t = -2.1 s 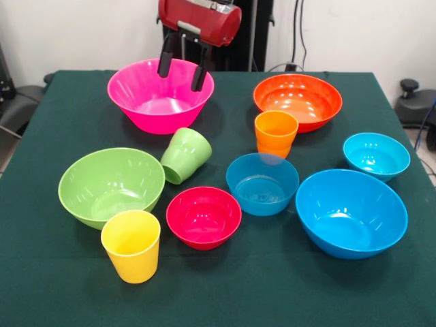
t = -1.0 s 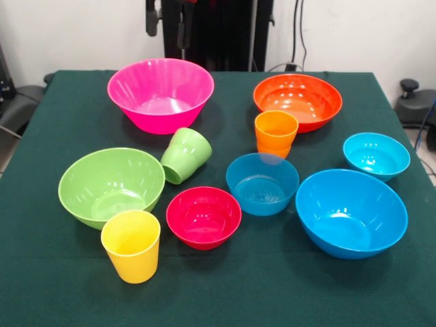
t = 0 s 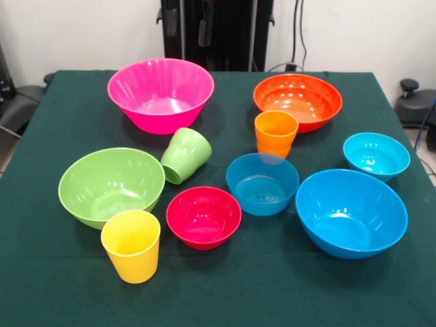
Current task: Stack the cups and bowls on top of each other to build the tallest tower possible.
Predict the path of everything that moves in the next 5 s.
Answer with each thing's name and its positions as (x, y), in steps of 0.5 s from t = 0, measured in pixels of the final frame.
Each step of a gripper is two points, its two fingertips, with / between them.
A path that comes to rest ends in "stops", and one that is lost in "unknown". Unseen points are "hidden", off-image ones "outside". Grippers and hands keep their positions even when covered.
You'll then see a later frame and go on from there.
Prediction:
gripper: (202, 43)/(177, 35) (209, 64)/(185, 57) (219, 88)/(195, 82) (239, 100)/(215, 95) (248, 99)/(223, 95) (254, 95)/(227, 91) (286, 86)/(258, 83) (295, 81)/(266, 78) (226, 74)/(199, 69) (213, 71)/(187, 65) (227, 71)/(200, 65)

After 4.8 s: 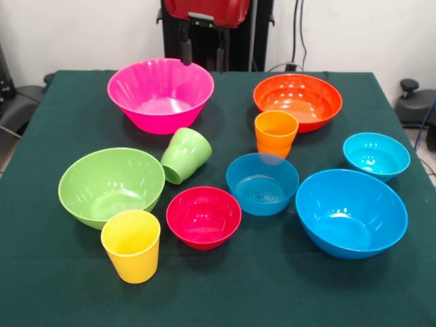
gripper: (219, 71)/(192, 65) (239, 71)/(212, 66) (266, 70)/(238, 66) (279, 70)/(251, 66) (273, 72)/(245, 67) (264, 71)/(237, 66) (252, 83)/(226, 78) (246, 104)/(222, 99) (240, 109)/(217, 104) (239, 109)/(215, 103) (256, 107)/(232, 102)

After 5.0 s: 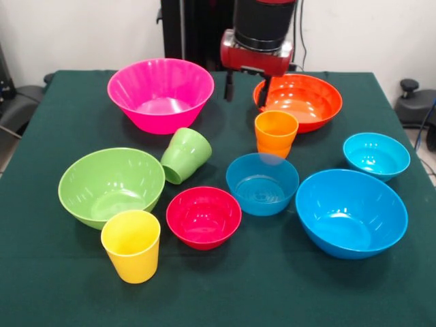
gripper: (260, 106)/(236, 102) (281, 104)/(257, 99) (270, 102)/(246, 97) (264, 102)/(240, 97) (263, 103)/(239, 97) (253, 113)/(230, 107) (249, 120)/(225, 113) (252, 118)/(228, 112) (259, 110)/(233, 103) (275, 104)/(249, 98) (287, 102)/(261, 95)

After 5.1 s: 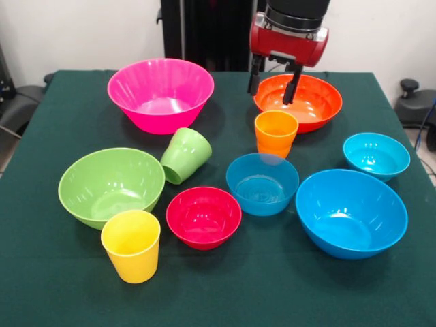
gripper: (287, 102)/(261, 96) (281, 102)/(256, 95) (281, 100)/(255, 93) (276, 100)/(250, 93) (264, 108)/(240, 100) (258, 118)/(235, 110) (261, 127)/(238, 120) (259, 134)/(236, 126) (265, 139)/(242, 131) (296, 131)/(272, 123) (261, 111)/(237, 101)

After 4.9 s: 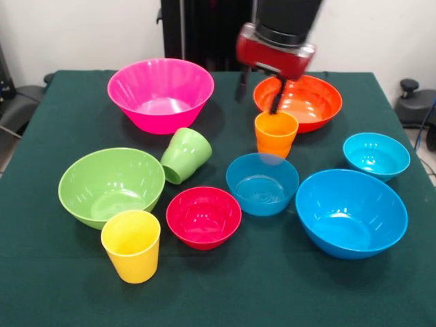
gripper: (275, 114)/(250, 105) (218, 95)/(196, 85) (240, 82)/(218, 72) (267, 76)/(244, 68) (263, 77)/(240, 68) (260, 77)/(237, 69) (257, 93)/(235, 85) (260, 111)/(239, 102) (254, 128)/(234, 119) (251, 127)/(230, 118) (257, 125)/(237, 116)

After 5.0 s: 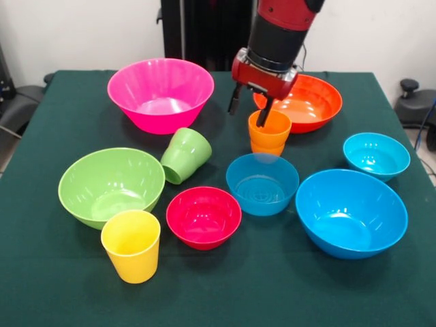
gripper: (259, 125)/(238, 116) (264, 117)/(242, 107) (266, 107)/(243, 98) (257, 114)/(236, 105) (253, 123)/(232, 113) (253, 119)/(232, 110) (257, 121)/(236, 112) (257, 130)/(237, 120) (253, 134)/(233, 124) stops

